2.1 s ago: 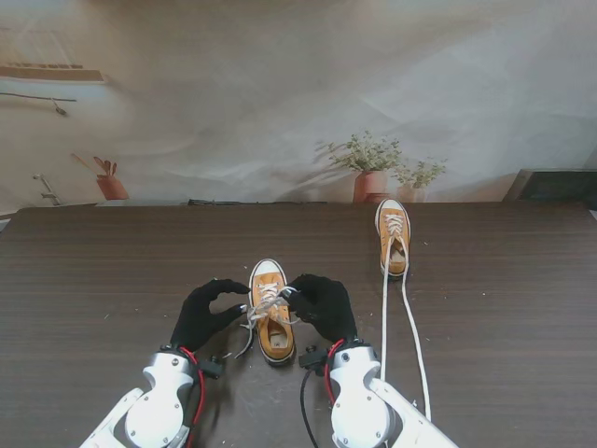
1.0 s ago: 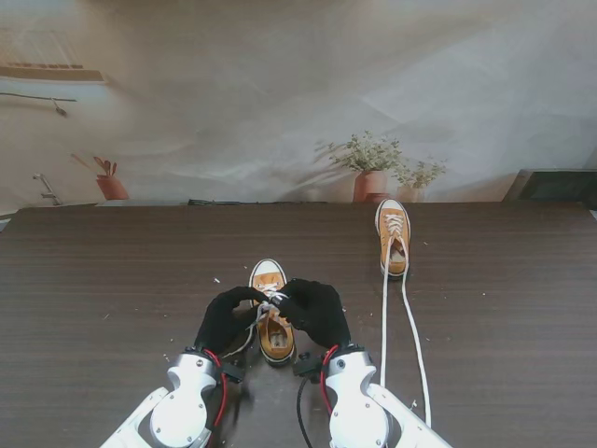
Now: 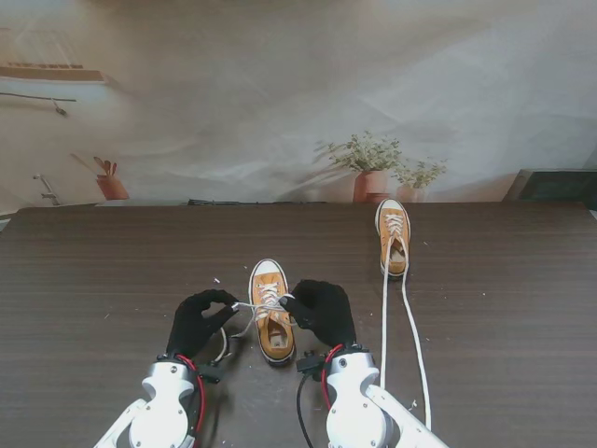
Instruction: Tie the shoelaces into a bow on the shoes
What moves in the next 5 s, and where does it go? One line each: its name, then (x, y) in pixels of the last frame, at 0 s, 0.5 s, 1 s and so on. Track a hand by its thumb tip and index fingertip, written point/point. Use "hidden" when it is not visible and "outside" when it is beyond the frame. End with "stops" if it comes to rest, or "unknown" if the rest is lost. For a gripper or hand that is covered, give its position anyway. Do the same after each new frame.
left black-gloved robot hand: (237, 307)/(238, 301) (222, 307)/(224, 302) (202, 306)/(204, 301) (234, 312)/(238, 297) (254, 316)/(260, 300) (260, 316)/(266, 306) (251, 314)/(252, 308) (239, 315)/(238, 308) (217, 310)/(215, 304) (189, 305)/(187, 300) (166, 299)/(162, 294)
right black-gloved robot hand: (281, 301)/(287, 296) (288, 295)/(295, 291) (294, 291)/(300, 287) (285, 296)/(292, 291) (281, 299)/(288, 294) (279, 301)/(285, 296) (282, 303)/(287, 298) (285, 302)/(292, 297) (293, 301)/(299, 297) (307, 301)/(313, 296) (324, 296)/(330, 292)

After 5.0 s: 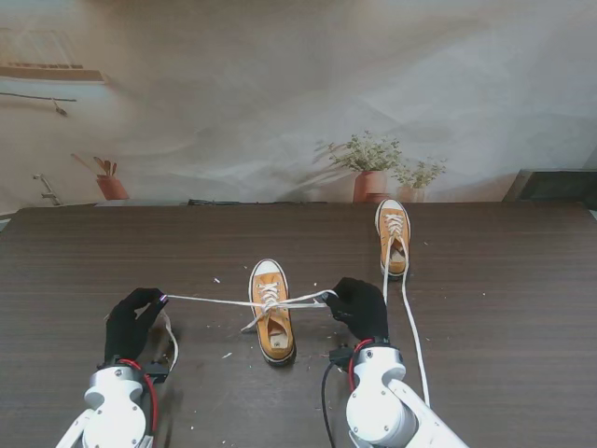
left black-gloved robot hand: (166, 299)/(162, 294) (156, 299)/(152, 294) (153, 297)/(147, 286) (150, 296)/(143, 279) (186, 303)/(182, 279) (206, 343)/(206, 312) (211, 335)/(210, 307) (208, 345)/(207, 317) stops
right black-gloved robot hand: (324, 296)/(330, 292) (336, 300)/(343, 295) (339, 299)/(347, 294) (342, 299)/(350, 292) (352, 299)/(355, 285) (350, 317)/(353, 301) (310, 330)/(309, 312) (295, 330)/(292, 310) (290, 325)/(289, 309) (288, 318)/(289, 308) (285, 312)/(288, 307)

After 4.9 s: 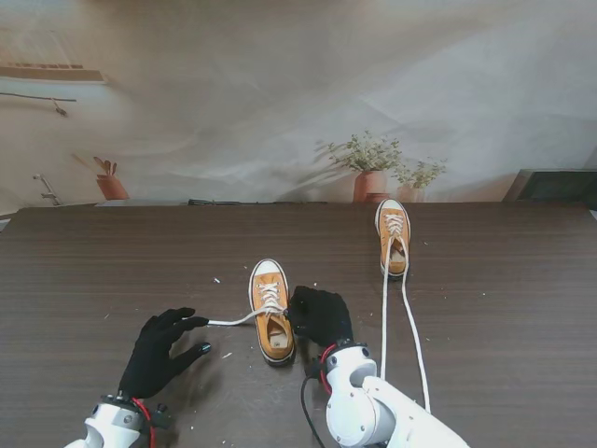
left black-gloved robot hand: (210, 347)/(209, 321) (212, 345)/(211, 320) (213, 344)/(213, 320) (217, 346)/(216, 321) (225, 349)/(223, 317) (237, 341)/(233, 307) (244, 328)/(240, 301) (248, 318)/(244, 298) (250, 307)/(246, 292) (246, 301)/(239, 287) (241, 297)/(231, 285)
right black-gloved robot hand: (286, 314)/(289, 307) (279, 310)/(282, 305) (274, 307)/(278, 302) (274, 311)/(278, 303) (273, 319)/(275, 309) (272, 320)/(273, 313) (274, 323)/(275, 316) (276, 327)/(276, 319) (277, 331)/(277, 323) (278, 329)/(278, 321) (281, 325)/(280, 318)

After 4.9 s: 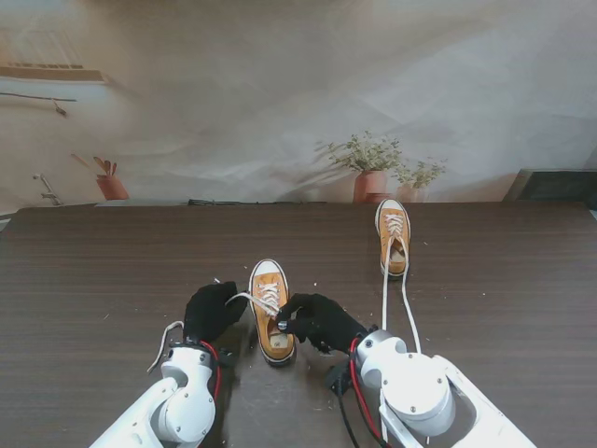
white shoelace: (260, 308) (264, 308) (268, 309) (270, 311) (271, 310) (271, 308) (273, 306) (275, 308) stops
left black-gloved robot hand: (244, 298)/(234, 285) (228, 293)/(216, 285) (222, 287)/(214, 280) (224, 297)/(208, 289) (223, 299)/(205, 289) (219, 302)/(198, 286) (233, 312)/(233, 287) (255, 317)/(252, 296) (277, 322)/(271, 305) (289, 329)/(284, 314) (285, 336)/(286, 320)
right black-gloved robot hand: (279, 326)/(278, 318) (288, 321)/(288, 315) (293, 318)/(292, 311) (317, 314)/(313, 307) (330, 306)/(321, 290) (338, 308)/(316, 278) (327, 301)/(308, 268) (320, 302)/(299, 273) (312, 304)/(290, 279) (303, 302)/(283, 280) (291, 297)/(279, 276)

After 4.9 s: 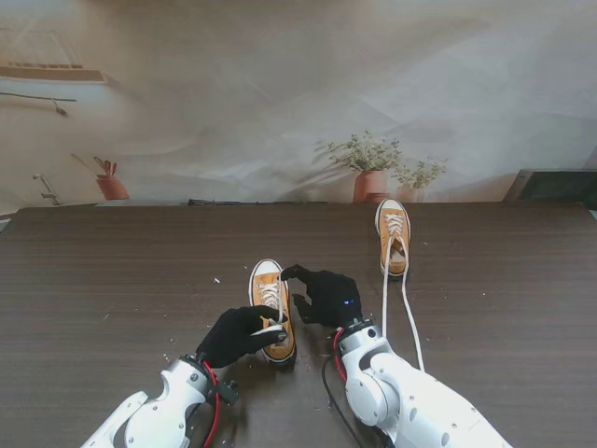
orange canvas sneaker: (272, 311) (272, 311) (272, 311) (272, 311) (272, 312) (272, 312) (273, 312) (276, 314) (277, 314) (274, 320) (272, 323)
white shoelace: (278, 312) (276, 312) (276, 312) (274, 312) (272, 313) (272, 313) (272, 312) (270, 313) (265, 312) (263, 318) (262, 323)
left black-gloved robot hand: (285, 335)/(285, 319) (285, 339)/(286, 321) (288, 337)/(289, 318) (288, 339)/(289, 319) (287, 341)/(288, 320) (286, 340)/(287, 318) (282, 331)/(279, 312) (256, 326)/(256, 312) (227, 305)/(223, 295) (214, 326)/(212, 316) (222, 350)/(221, 339)
right black-gloved robot hand: (295, 296)/(281, 275) (280, 301)/(274, 277) (278, 297)/(276, 278) (275, 301)/(270, 281) (271, 307)/(264, 283) (264, 304)/(263, 283) (264, 292)/(265, 282) (275, 289)/(271, 282) (276, 291)/(271, 284) (266, 298)/(261, 290) (261, 300)/(257, 292)

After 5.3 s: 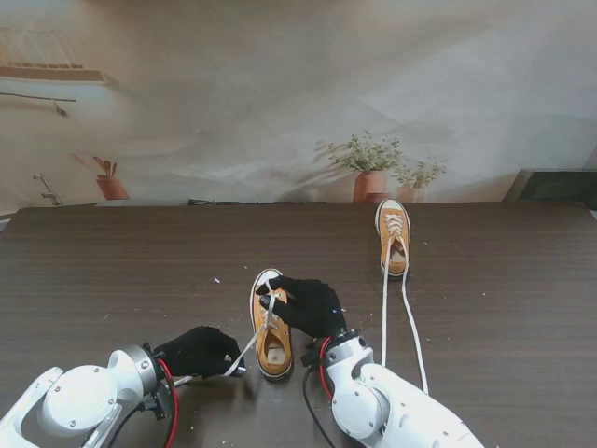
left black-gloved robot hand: (243, 371)/(241, 358) (231, 364)/(255, 340) (233, 351)/(259, 313) (242, 344)/(259, 298) (248, 340)/(263, 296) (253, 337)/(269, 297) (256, 336)/(268, 298) (260, 339)/(266, 302) (261, 337)/(266, 304) (264, 338)/(267, 306) (266, 339)/(269, 307)
right black-gloved robot hand: (261, 300)/(257, 292) (263, 302)/(260, 294) (265, 305)/(262, 296) (265, 311)/(264, 300) (261, 315)/(265, 304) (256, 319)/(267, 308) (253, 325)/(265, 314) (256, 330)/(266, 318) (259, 327)/(268, 313) (268, 326)/(272, 310) (274, 327)/(275, 309)

